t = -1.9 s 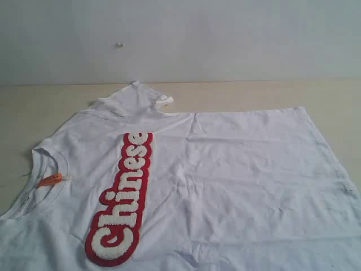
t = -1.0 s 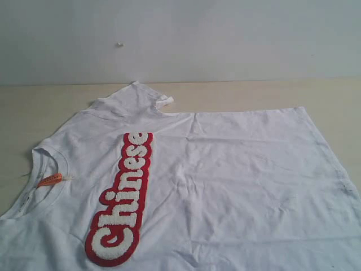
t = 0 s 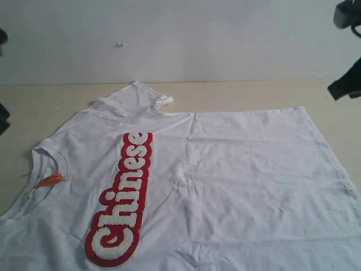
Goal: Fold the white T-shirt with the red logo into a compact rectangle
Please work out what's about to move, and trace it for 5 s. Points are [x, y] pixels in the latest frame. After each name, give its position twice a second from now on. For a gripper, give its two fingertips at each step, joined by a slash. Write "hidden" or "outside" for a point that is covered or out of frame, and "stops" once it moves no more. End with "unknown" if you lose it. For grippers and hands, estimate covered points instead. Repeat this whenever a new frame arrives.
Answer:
robot's left gripper: [6, 114]/[6, 115] [14, 164]/[7, 188] [31, 139]/[20, 187] [45, 129]/[28, 178] [53, 166]/[23, 207] [53, 167]/[28, 208] [39, 171]/[14, 210] stops
robot's right gripper: [348, 93]/[348, 93] [332, 122]/[336, 119] [331, 122]/[336, 119] [331, 121]/[335, 117] [329, 117]/[333, 114] [329, 118]/[332, 114] [330, 122]/[333, 118] [330, 122]/[333, 118] [318, 106]/[322, 102] [303, 125]/[330, 85] [326, 134]/[342, 84]

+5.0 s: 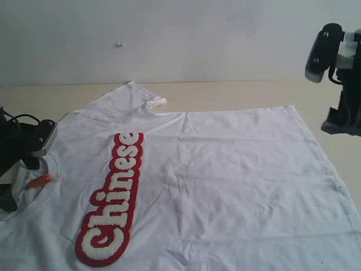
robot's right gripper: [326, 134]/[342, 84] [353, 186]/[330, 138] [341, 186]/[318, 148] [332, 186]/[315, 148] [346, 194]/[328, 157] [351, 188]/[333, 150] [334, 195]/[316, 158] [334, 190]/[321, 153] [332, 188]/[320, 151] stops

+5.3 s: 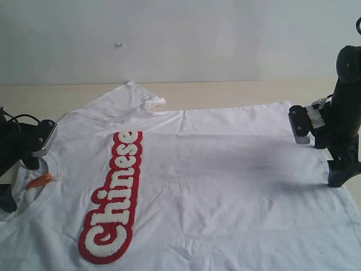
robot's left gripper: [38, 170]/[13, 210] [38, 170]/[13, 210] [38, 170]/[13, 210] [38, 170]/[13, 210] [38, 170]/[13, 210] [38, 171]/[13, 210] [28, 185]/[25, 190] [25, 190]/[24, 192] [24, 193]/[23, 195] [24, 192]/[23, 196] [23, 195]/[21, 198]
robot's right gripper: [331, 188]/[319, 151] [331, 188]/[319, 151] [321, 161]/[321, 159] [320, 159]/[320, 157] stops

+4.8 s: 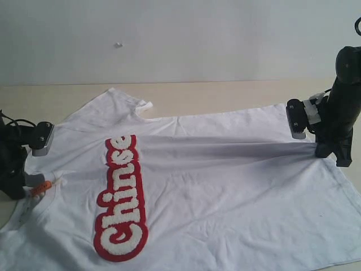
white T-shirt with red logo: [178, 190] [178, 190] [156, 163] [148, 99] [148, 82] [141, 80] [166, 161] [157, 163] [150, 164] [150, 164] [147, 151]
robot's left gripper: [23, 194]/[22, 198] [24, 187]/[23, 189] [5, 121]/[4, 123] outside outside outside outside [13, 88]/[17, 96] [16, 91]/[18, 92] [67, 165]/[68, 165] [45, 145]/[45, 146]
robot's right gripper: [320, 158]/[319, 156] [319, 155]/[319, 153] [333, 79]/[333, 77] outside outside outside outside [306, 97]/[318, 93] [308, 95]/[308, 95] [291, 137]/[291, 137] [286, 132]/[286, 131]

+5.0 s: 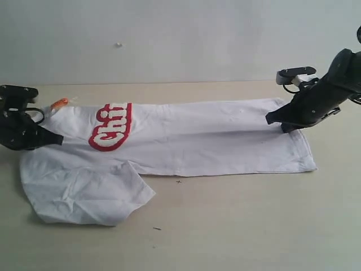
white T-shirt with red logo: [147, 151] [144, 149] [142, 148] stops
robot's left gripper: [45, 145]/[45, 146] [45, 123]/[45, 123] [84, 126]/[84, 126] [52, 125]/[53, 125] [48, 108]/[48, 108] [121, 183]/[138, 206] [115, 208]/[117, 211] [88, 147]/[88, 149] [114, 104]/[102, 128] [83, 114]/[90, 128] [92, 146]/[107, 159]
robot's right gripper: [286, 132]/[286, 131] [283, 103]/[283, 103] [250, 115]/[250, 115] [267, 111]/[267, 111] [272, 97]/[272, 97] [275, 129]/[275, 129] [274, 127]/[275, 127] stops

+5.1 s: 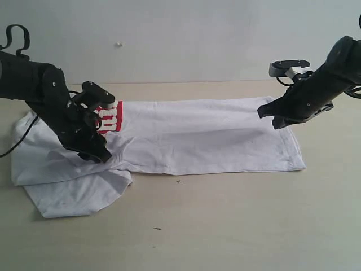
white T-shirt with red logo: [140, 146] [140, 146] [140, 146] [140, 146] [140, 146] [145, 143] [150, 139] [156, 135] [158, 135] [156, 137] [155, 137]
robot's left gripper: [91, 148]/[105, 161] [87, 148]/[88, 149] [91, 119]/[91, 121] [96, 100]/[102, 117] [95, 137]/[104, 144] [99, 189]/[115, 212] [91, 204]/[92, 207] [83, 123]/[83, 125] [114, 110]/[111, 131] [105, 97]/[110, 123] [97, 108]/[102, 113]

